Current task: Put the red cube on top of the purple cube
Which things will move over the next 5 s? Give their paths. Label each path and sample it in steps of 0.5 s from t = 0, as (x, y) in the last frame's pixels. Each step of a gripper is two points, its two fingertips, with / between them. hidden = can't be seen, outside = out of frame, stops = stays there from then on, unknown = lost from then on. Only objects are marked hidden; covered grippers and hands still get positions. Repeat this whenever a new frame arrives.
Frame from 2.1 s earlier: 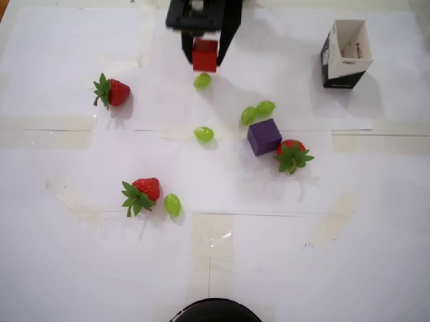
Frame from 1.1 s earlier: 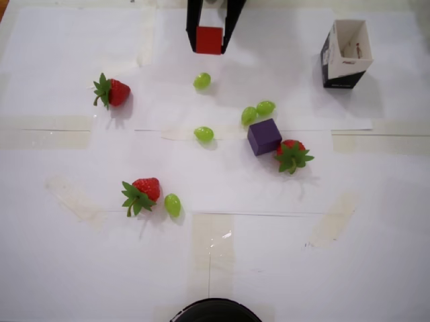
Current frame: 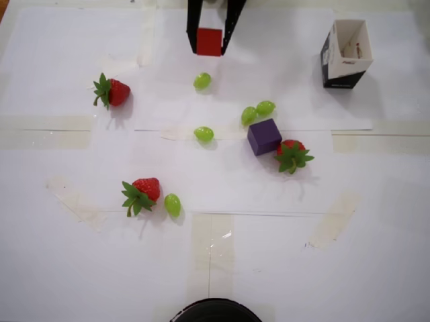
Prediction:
red cube: (209, 42) hidden hidden (228, 9) (266, 63) (272, 107) (272, 118) (270, 123) stops
black robot gripper: (194, 53)/(223, 54) outside outside (206, 19)/(245, 10) (243, 82)/(280, 62) (251, 120)/(285, 101) (252, 129)/(286, 110) (249, 133)/(285, 115) (237, 137)/(287, 116) (225, 140)/(289, 117) (230, 129)/(301, 107)

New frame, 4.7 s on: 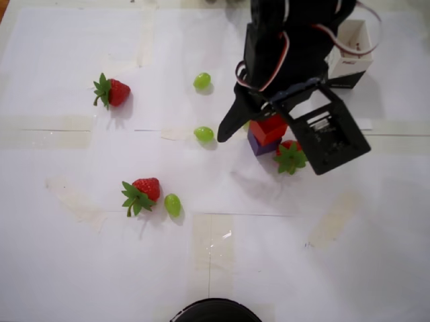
red cube: (268, 125) (269, 125) (269, 125) (269, 125) (269, 125) (240, 103) (210, 82) (235, 77) (255, 72) stops
purple cube: (264, 137) (264, 137) (264, 137) (264, 137) (264, 137) (214, 130) (165, 124) stops
green grape: (202, 81) (202, 81) (202, 81) (202, 81) (202, 81) hidden hidden hidden (189, 82) stops
black robot gripper: (220, 141)/(290, 117) (235, 115)/(307, 96) outside outside outside outside outside outside (208, 13)/(212, 18) outside outside

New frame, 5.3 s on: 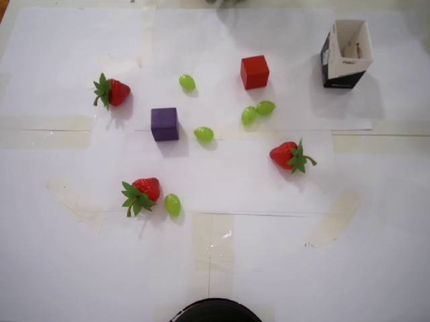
red cube: (255, 72) (255, 72) (255, 72) (255, 72) (255, 72) (256, 72) (234, 68) (212, 63) (189, 59) (175, 89) (166, 108)
black robot gripper: outside outside (258, 45)/(273, 45) (238, 72)/(275, 64) (231, 81)/(275, 72) (241, 81)/(272, 73) (217, 77)/(250, 70) (194, 73)/(227, 66) (171, 69)/(205, 62) (157, 97)/(191, 92) (145, 115)/(183, 110)

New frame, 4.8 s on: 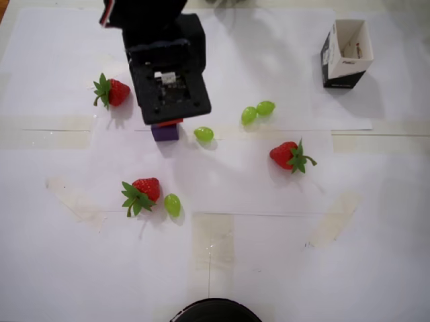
red cube: (167, 107) (164, 110) (161, 112) stops
black robot gripper: (149, 114)/(183, 109) (138, 116)/(185, 110) (127, 118)/(186, 111) (121, 94)/(190, 91) (146, 30)/(203, 30) (213, 7)/(228, 11) (219, 14)/(224, 19) (222, 28)/(226, 33) (220, 37)/(224, 42) stops

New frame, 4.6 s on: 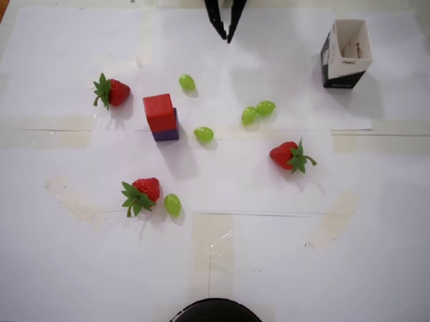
black robot gripper: (224, 39)/(228, 43) (224, 39)/(228, 43) (226, 38)/(230, 42) (226, 38)/(231, 42) (227, 36)/(231, 40) (226, 29)/(230, 33) (226, 24)/(230, 27) (226, 24)/(230, 28) (221, 26)/(226, 29) (199, 26)/(209, 29) (177, 27)/(192, 28)

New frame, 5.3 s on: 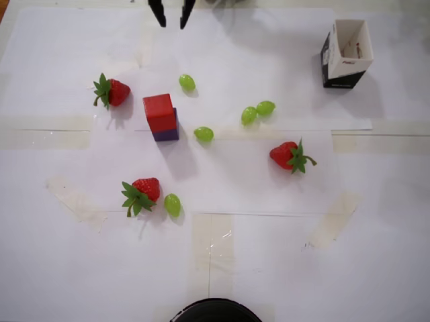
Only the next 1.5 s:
black robot gripper: (163, 27)/(182, 28) (184, 28)/(193, 32) (207, 26)/(211, 31) (214, 29)/(218, 34)

